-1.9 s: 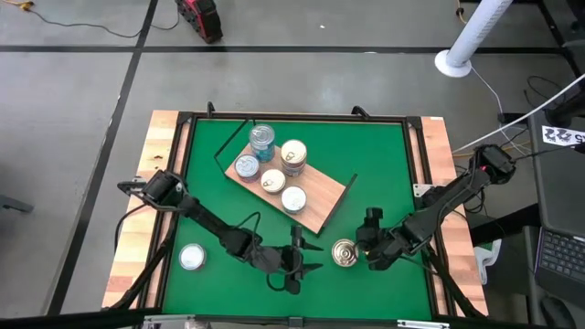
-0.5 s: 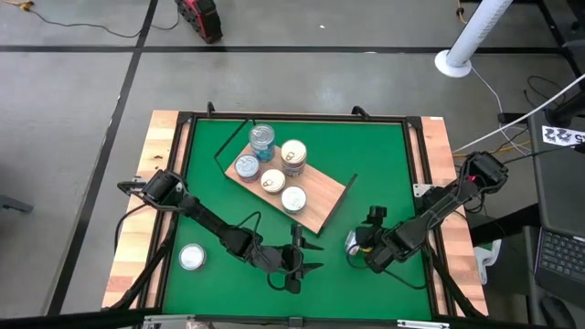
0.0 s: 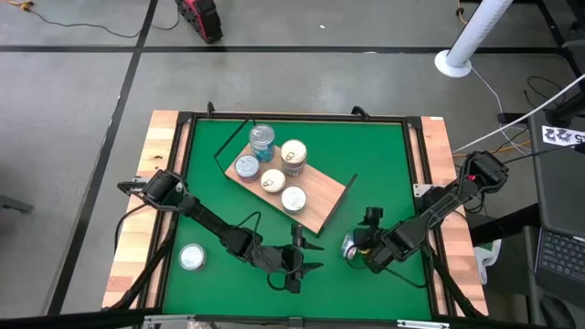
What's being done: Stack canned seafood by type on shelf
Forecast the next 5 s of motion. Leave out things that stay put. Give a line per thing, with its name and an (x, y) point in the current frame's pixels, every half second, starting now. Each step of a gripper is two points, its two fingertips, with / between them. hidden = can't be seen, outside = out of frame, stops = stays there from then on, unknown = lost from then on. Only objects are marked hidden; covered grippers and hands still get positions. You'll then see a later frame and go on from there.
gold can with purple label: (352, 246) (346, 254) (343, 253) (340, 252) (337, 251) (335, 249) (333, 247) (331, 246) stops
robot's left gripper: (324, 250)/(323, 264) (324, 248)/(324, 262) (330, 249)/(328, 263) (338, 253)/(334, 266) (338, 252)/(335, 266) (323, 253)/(329, 263) (323, 246)/(330, 253) (323, 247)/(330, 255) (323, 246)/(330, 255) (317, 254)/(323, 263) (315, 256)/(320, 265)
robot's right gripper: (358, 242)/(359, 225) (351, 249)/(353, 231) (346, 252)/(347, 235) (344, 253)/(345, 236) (343, 254)/(344, 237) (341, 256)/(342, 239) (338, 254)/(340, 237) (331, 251)/(334, 235) stops

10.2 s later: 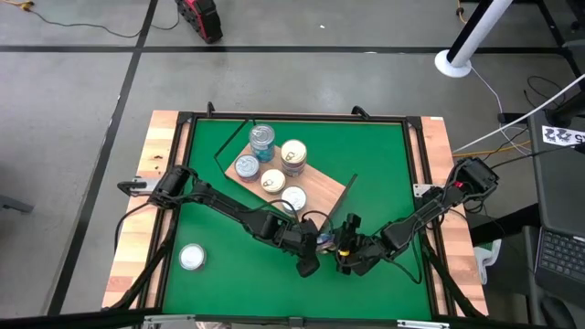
gold can with purple label: (324, 242) (324, 242) (324, 242) (325, 242) (325, 242) (325, 243) (324, 244) (321, 246) (312, 242) (295, 228) (286, 209)
robot's left gripper: (309, 246)/(315, 256) (310, 244)/(315, 254) (308, 240)/(316, 258) (309, 238)/(317, 255) (311, 233)/(317, 252) (317, 235)/(321, 255) (310, 236)/(315, 253) (309, 242)/(312, 253) (306, 242)/(310, 253) (284, 223)/(290, 232) (263, 193)/(272, 198)
robot's right gripper: (325, 249)/(329, 233) (325, 250)/(329, 233) (325, 249)/(329, 233) (325, 250)/(329, 234) (325, 250)/(329, 234) (324, 252)/(327, 234) (324, 252)/(327, 234) (324, 252)/(327, 234) (329, 250)/(331, 232) (335, 247)/(336, 230) (345, 242)/(345, 225)

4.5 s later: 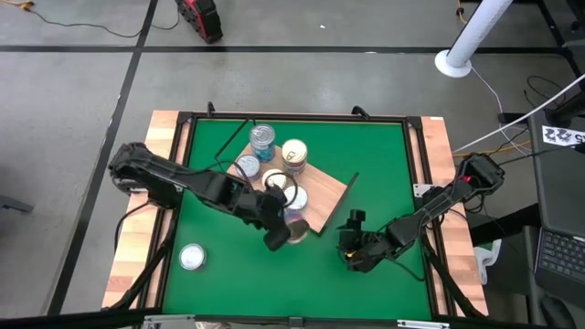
gold can with purple label: (295, 228) (286, 209) (277, 190) (275, 184) stops
robot's left gripper: (284, 223)/(290, 232) (263, 193)/(272, 198) (260, 188)/(270, 191) (266, 188)/(275, 190) (266, 189)/(273, 188) (264, 189)/(269, 185) (268, 189)/(273, 184) (268, 188)/(273, 182) (268, 189)/(274, 183) (272, 197)/(279, 188) (271, 194)/(278, 186)
robot's right gripper: (335, 247)/(336, 230) (345, 242)/(345, 225) (358, 227)/(357, 211) stops

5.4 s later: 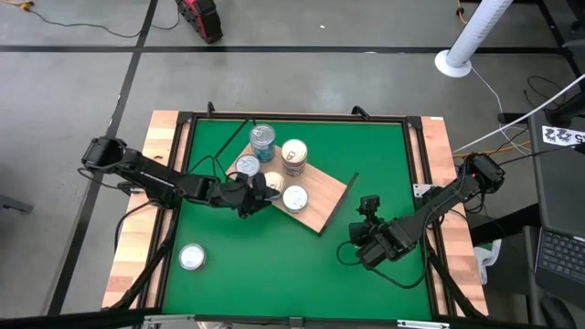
robot's left gripper: (272, 203)/(279, 194) (270, 202)/(276, 196) (258, 233)/(263, 233) (249, 243)/(254, 246) (240, 263)/(243, 271) (216, 274)/(221, 282) (195, 275)/(198, 280) (190, 266)/(191, 267) (190, 265)/(190, 265) (196, 257)/(196, 257) (172, 251)/(172, 251)
robot's right gripper: (358, 227)/(357, 210) (358, 227)/(357, 210) (354, 232)/(353, 215) (346, 238)/(345, 220) (344, 241)/(346, 223) (340, 258)/(342, 239) (341, 258)/(343, 239) (337, 259)/(341, 242) (320, 268)/(324, 250) (289, 279)/(293, 262) (269, 293)/(274, 275)

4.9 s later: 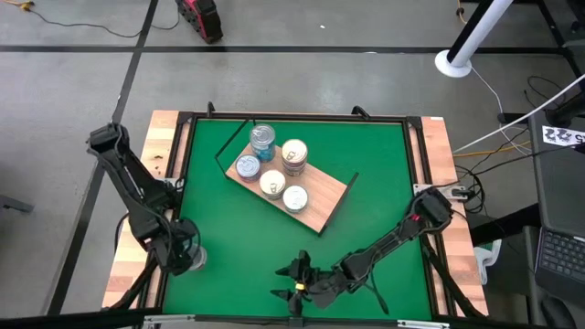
silver can with pink label: (193, 257) (193, 257) (195, 256) (211, 258) (227, 260) (235, 261) (237, 262) (240, 263) (243, 264) (248, 264) (250, 263)
robot's left gripper: (177, 252)/(177, 252) (172, 249)/(172, 249) (176, 257)/(176, 257) (191, 259)/(191, 259) (215, 256)/(215, 256) (227, 255)/(227, 255) (221, 260)/(221, 260) (229, 263)/(229, 263) (232, 265)/(232, 265) (234, 266)/(234, 266) (238, 266)/(238, 266)
robot's right gripper: (272, 291)/(277, 273) (258, 296)/(263, 277) (242, 285)/(248, 267) (241, 278)/(248, 261) (245, 275)/(252, 258) (251, 274)/(257, 257) (252, 274)/(255, 266) (251, 271)/(251, 271) (253, 270)/(253, 269) stops

